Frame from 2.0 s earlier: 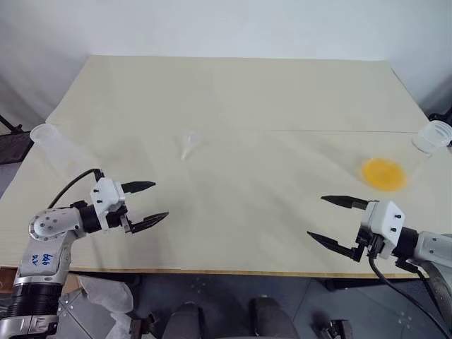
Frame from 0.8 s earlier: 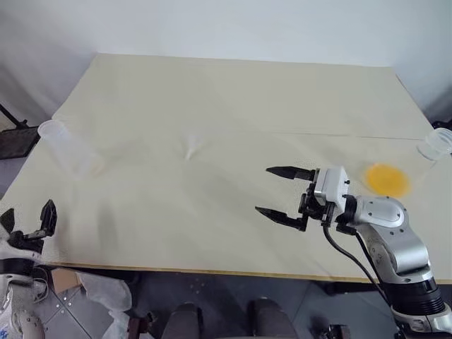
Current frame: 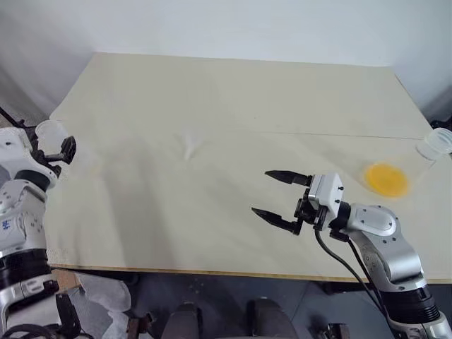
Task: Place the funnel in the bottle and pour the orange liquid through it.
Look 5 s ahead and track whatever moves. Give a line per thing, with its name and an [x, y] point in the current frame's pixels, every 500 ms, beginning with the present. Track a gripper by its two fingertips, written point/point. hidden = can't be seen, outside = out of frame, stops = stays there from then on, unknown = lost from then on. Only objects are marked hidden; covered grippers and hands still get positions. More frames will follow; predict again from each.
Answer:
translucent white conical bottle: [69, 150] [73, 149] [149, 132] [212, 153] [239, 170] [254, 181] [253, 182] [260, 182] stops
small clear funnel: [190, 143] [187, 143] [205, 143] hidden hidden hidden [199, 142] [211, 142] [202, 141] [198, 139] [207, 141]
large clear conical flask: [409, 163] [407, 162] [422, 170] [420, 168] [418, 166] [416, 165] [416, 165] [427, 171] stops
left gripper: [37, 138]/[73, 136] [48, 130]/[75, 125] [145, 103]/[166, 110] [209, 126]/[223, 147] [238, 142]/[246, 171] [240, 149]/[244, 181] [164, 151]/[182, 174] [135, 175]/[159, 189] [187, 140]/[206, 158] [184, 139]/[201, 156] [192, 129]/[210, 144]
right gripper: [265, 172]/[251, 208] [267, 174]/[251, 208] [299, 179]/[280, 211] [322, 186]/[297, 216] [331, 189]/[302, 218] [329, 187]/[300, 216] [306, 180]/[284, 211] [298, 178]/[281, 211] [303, 182]/[284, 215] [306, 182]/[283, 214] [304, 181]/[281, 211]

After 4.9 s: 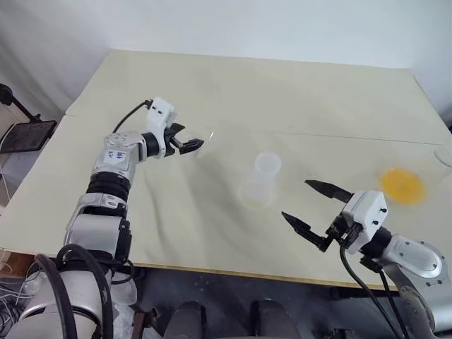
small clear funnel: [204, 141] [220, 144] [244, 144] [244, 143] [244, 143] [245, 143] [245, 143] [250, 144] [255, 144] [255, 141] [228, 148]
left gripper: [185, 127]/[204, 141] [220, 136]/[233, 155] [216, 150]/[225, 172] [230, 134]/[243, 154] [243, 118]/[261, 136] [244, 123]/[256, 134] [244, 126]/[252, 133] [244, 131]/[266, 147] [254, 134]/[261, 139] [253, 131]/[256, 134] [222, 134]/[225, 141]

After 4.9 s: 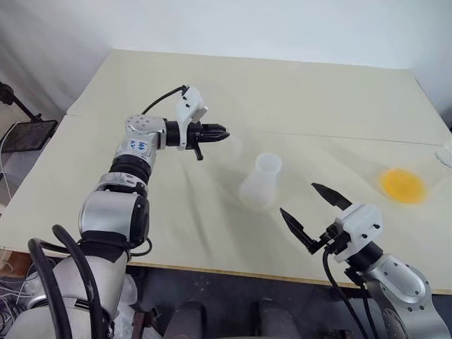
small clear funnel: [232, 143] [213, 170] [218, 169] [213, 169] [213, 168] [213, 168] [209, 166] [204, 164] [209, 176] [215, 187] [214, 188]
left gripper: [226, 129]/[230, 134] [205, 158]/[207, 167] [222, 172]/[224, 176] [195, 174]/[196, 179] [205, 152]/[214, 172] [209, 152]/[216, 162] [211, 159]/[214, 164] [215, 172]/[213, 177] [209, 163]/[207, 183] [202, 155]/[202, 189] [203, 166]/[204, 192]
right gripper: [311, 183]/[280, 208] [308, 188]/[278, 214] [307, 189]/[277, 215] [306, 185]/[276, 211] [304, 186]/[275, 213] [305, 183]/[275, 210] [306, 183]/[276, 209] [306, 185]/[276, 210] [305, 184]/[275, 209] [304, 183]/[275, 208] [309, 192]/[281, 221]

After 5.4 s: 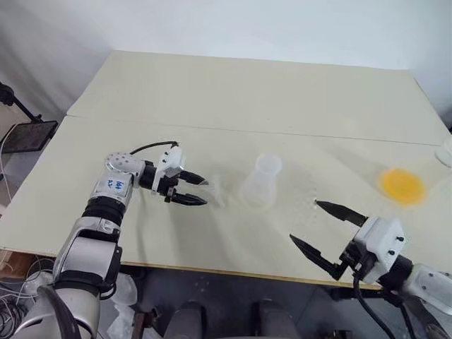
small clear funnel: [214, 189] [212, 182] [237, 132] [256, 133] [270, 148] [271, 153] [273, 158] stops
left gripper: [209, 183]/[208, 203] [209, 185]/[209, 188] [233, 132]/[234, 137] [252, 135]/[252, 140] [265, 153]/[263, 157] [251, 137]/[248, 157] [237, 121]/[232, 157] [223, 143]/[221, 177] [219, 153]/[221, 186] [216, 160]/[220, 194] [216, 159]/[221, 192]
right gripper: [315, 201]/[290, 234] [327, 212]/[304, 247] [346, 210]/[317, 240] [344, 208]/[313, 236] [338, 206]/[306, 232] [361, 198]/[323, 221] [385, 191]/[341, 210] [429, 182]/[390, 192] [442, 162]/[416, 170] [451, 144]/[434, 151] [451, 136]/[430, 141]

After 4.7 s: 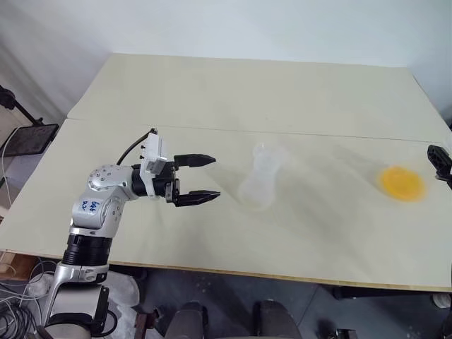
large clear conical flask: [424, 166] [427, 166] [396, 138] [353, 134] [345, 122] [339, 107] [335, 102] [332, 96] [331, 94] [330, 92] [328, 90]
left gripper: [216, 160]/[220, 194] [215, 158]/[221, 191] [217, 158]/[222, 191] [221, 159]/[228, 192] [226, 159]/[233, 192] [231, 156]/[238, 189] [232, 158]/[239, 191] [231, 161]/[238, 194] stops
right gripper: [451, 138]/[429, 145] [451, 134]/[431, 138] [421, 106]/[384, 113] [351, 103]/[327, 124] [317, 103]/[306, 131] [300, 104]/[300, 130] [291, 106]/[297, 128] [286, 104]/[295, 125] [285, 102]/[294, 123] [283, 100]/[293, 122] [281, 99]/[291, 121]

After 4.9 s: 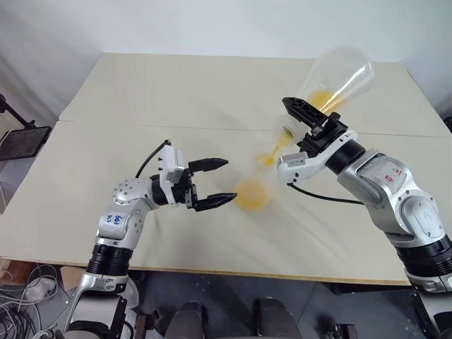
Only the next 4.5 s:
large clear conical flask: [328, 90] [327, 88] [326, 86] [324, 85] [325, 82] [326, 81] [326, 80] [325, 82] [322, 88] [333, 86]
right gripper: [282, 100]/[292, 121] [280, 98]/[290, 119] [279, 97]/[289, 119] [277, 97]/[288, 118] [276, 94]/[287, 115] [277, 93]/[288, 114] [277, 93]/[288, 114] [279, 90]/[288, 114] [281, 90]/[286, 115] [300, 76]/[299, 106]

